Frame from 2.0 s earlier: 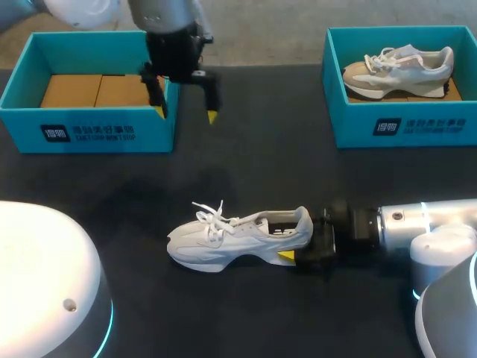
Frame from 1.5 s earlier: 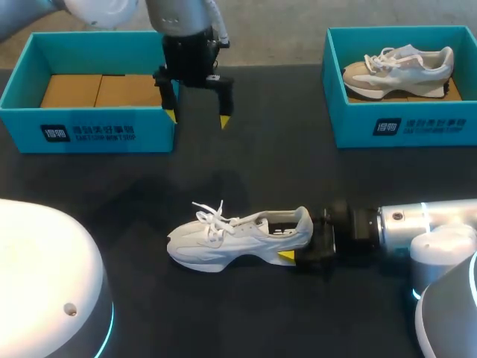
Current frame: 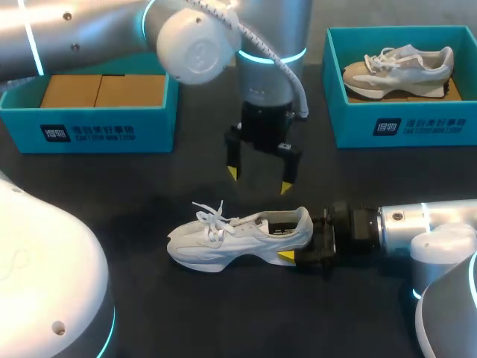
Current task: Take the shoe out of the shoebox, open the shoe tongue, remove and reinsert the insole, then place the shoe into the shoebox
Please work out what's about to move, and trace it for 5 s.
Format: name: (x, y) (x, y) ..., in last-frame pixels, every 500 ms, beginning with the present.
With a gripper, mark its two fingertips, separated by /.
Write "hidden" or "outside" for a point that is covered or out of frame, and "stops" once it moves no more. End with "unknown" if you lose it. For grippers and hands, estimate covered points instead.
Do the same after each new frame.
robot's left gripper: (240, 177)/(282, 188) (236, 182)/(277, 192) (235, 204)/(277, 213) (231, 213)/(272, 221) (230, 216)/(270, 223) (230, 218)/(269, 227) (225, 220)/(264, 228) (217, 219)/(257, 229) (212, 217)/(252, 226) (211, 217)/(251, 225) (209, 219)/(246, 225)

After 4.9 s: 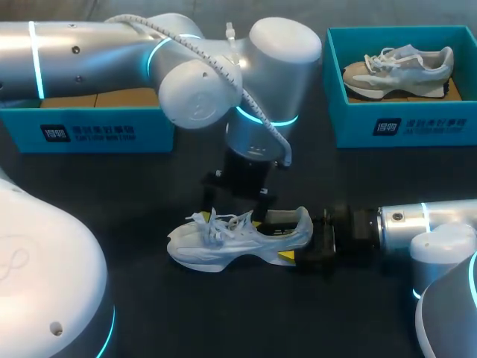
robot's left gripper: (210, 219)/(247, 225) (211, 219)/(242, 221) (225, 214)/(241, 215) (233, 216)/(235, 216) (218, 219)/(220, 219) (204, 220)/(206, 219) (191, 224)/(193, 223) (183, 231)/(185, 230) (177, 230)/(189, 227) (182, 209)/(195, 209) (201, 190)/(201, 191)

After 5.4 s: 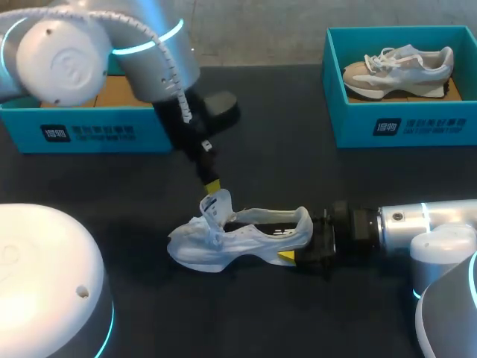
robot's left gripper: (215, 190)/(215, 190) (226, 196)/(226, 197) (232, 200)/(232, 201) (242, 198)/(242, 198) (248, 206)/(248, 207) (250, 218)/(249, 218) (251, 222)/(251, 222) (250, 214)/(250, 215) (257, 220)/(257, 220) (258, 229)/(258, 229) (254, 236)/(254, 237)

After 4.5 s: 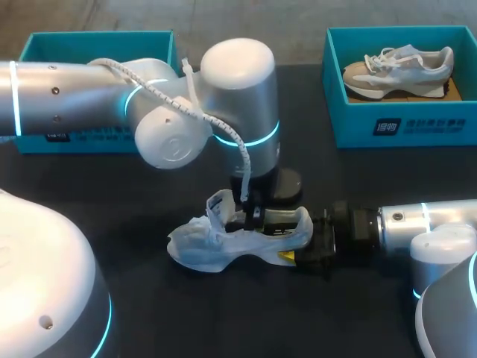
robot's left gripper: (258, 229)/(258, 229) (254, 236)/(254, 237) (248, 243)/(248, 243) (246, 249)/(246, 249) (249, 248)/(249, 249) (249, 244)/(249, 251) (249, 241)/(249, 249) (250, 235)/(250, 240) (252, 230)/(252, 232) (252, 226)/(252, 228) (250, 223)/(250, 224)

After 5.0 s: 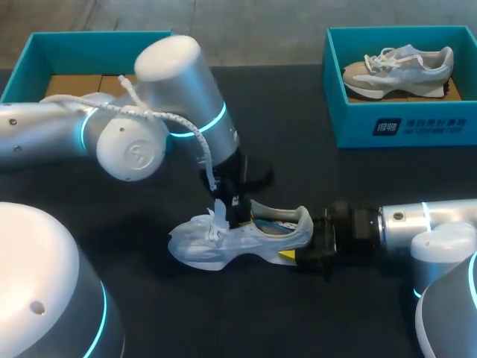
robot's left gripper: (250, 223)/(250, 224) (250, 220)/(249, 221) (246, 216)/(246, 217) (246, 217)/(246, 218) (248, 213)/(247, 223) (253, 207)/(251, 223) (254, 210)/(252, 229) (260, 208)/(256, 228) (266, 209)/(260, 234) (270, 207)/(265, 231) (272, 203)/(267, 224)

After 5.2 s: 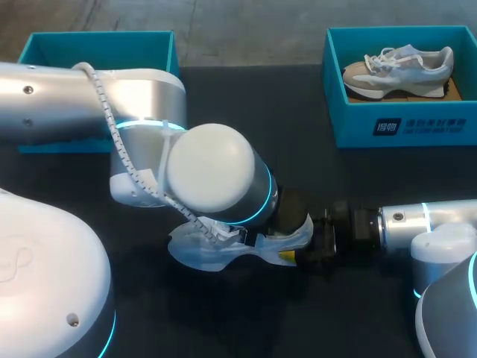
black and blue insole: hidden hidden hidden hidden (250, 225) (258, 221) (272, 216) (285, 211) (294, 204) (300, 199) (300, 198)
robot's left gripper: (271, 202)/(266, 223) (273, 204)/(269, 224) (272, 211)/(271, 213) (270, 211)/(269, 213) (271, 207)/(271, 209) (282, 208)/(282, 210) (299, 206)/(299, 208) (318, 199)/(318, 201) (335, 188)/(334, 190) (331, 185)/(331, 187) (335, 177)/(335, 179)

